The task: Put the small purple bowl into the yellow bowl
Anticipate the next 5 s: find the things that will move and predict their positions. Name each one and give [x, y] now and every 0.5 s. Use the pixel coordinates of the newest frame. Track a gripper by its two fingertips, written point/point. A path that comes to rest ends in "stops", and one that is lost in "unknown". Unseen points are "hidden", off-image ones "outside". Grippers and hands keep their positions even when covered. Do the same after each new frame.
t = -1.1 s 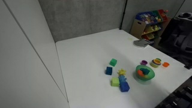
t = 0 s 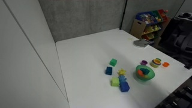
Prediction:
small purple bowl: [144, 63] [144, 63] [144, 63] [144, 63] [144, 63] [144, 63] [144, 63] [144, 63] [144, 63] [145, 63] [149, 61]
gripper: outside [183, 40]/[174, 44] [174, 46]/[165, 49] [172, 48]/[163, 51] [166, 51]/[157, 54] [156, 54]/[148, 56] [149, 58]/[141, 60] [146, 61]/[138, 63] [144, 63]/[137, 65] [143, 64]/[141, 64] [147, 60]/[147, 60]

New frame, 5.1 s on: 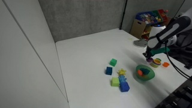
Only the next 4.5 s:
small purple bowl: [149, 60] [158, 58] [161, 60] [161, 60] [160, 60] [159, 60] [158, 61] stops
gripper: [148, 60]/[148, 60] [157, 58]/[156, 58] [160, 60]/[159, 60] [160, 60]/[159, 60] [159, 59]/[158, 59] [158, 59]/[157, 59] [157, 60]/[156, 60] [161, 56]/[154, 57] [167, 51]/[157, 52] [173, 43]/[163, 45]

